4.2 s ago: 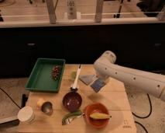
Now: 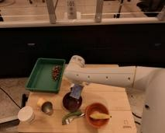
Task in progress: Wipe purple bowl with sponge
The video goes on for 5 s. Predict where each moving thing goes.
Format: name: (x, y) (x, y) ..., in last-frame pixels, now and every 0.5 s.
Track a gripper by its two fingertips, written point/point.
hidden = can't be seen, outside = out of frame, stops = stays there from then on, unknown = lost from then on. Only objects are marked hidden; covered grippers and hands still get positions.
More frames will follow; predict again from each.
blue sponge: (77, 91) (75, 94) (75, 96) (74, 97) (74, 98) (73, 99) (74, 99) (74, 99) (72, 97) (69, 99) (72, 102)
robot's right gripper: (77, 85)/(76, 85) (76, 88)/(75, 87) (74, 90)/(73, 90) (73, 92)/(72, 92) (73, 92)/(72, 92) (73, 93)/(72, 93) (73, 93)/(72, 93) (73, 93)/(72, 93) (71, 92)/(70, 92) (66, 94)/(65, 95) (65, 101)/(64, 101)

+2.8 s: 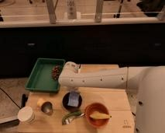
blue sponge: (73, 99) (74, 100) (73, 98) (70, 98) (70, 100) (75, 104) (80, 107) (80, 99) (73, 93) (67, 95) (67, 104)
robot's right gripper: (73, 93)/(72, 93) (73, 93)/(72, 93) (72, 92)/(71, 92) (68, 93)/(67, 93) (65, 98)/(64, 98) (68, 104)/(67, 104) (78, 102)/(77, 102) (79, 94)/(77, 94) (72, 89)/(71, 89) (64, 92)/(63, 92) (64, 100)/(63, 100)

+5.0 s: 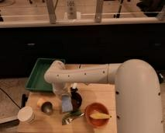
blue sponge: (67, 104) (74, 108) (80, 105) (79, 99) (71, 96) (67, 99) (72, 105) (79, 104) (77, 102) (75, 100) (73, 98)
white dish brush with black bristles: (76, 79) (77, 79) (85, 85) (91, 88) stops
small light green object: hidden hidden hidden hidden (78, 87) (75, 89) (76, 90) hidden hidden hidden hidden
robot's right gripper: (64, 100)/(63, 100) (71, 104)/(70, 104) (77, 101)/(76, 101) (77, 95)/(76, 95) (68, 92)/(67, 92) (64, 95)/(63, 96) (68, 101)/(67, 101) (76, 99)/(75, 99) (76, 94)/(75, 94) (71, 93)/(70, 94) (70, 94)/(69, 94)

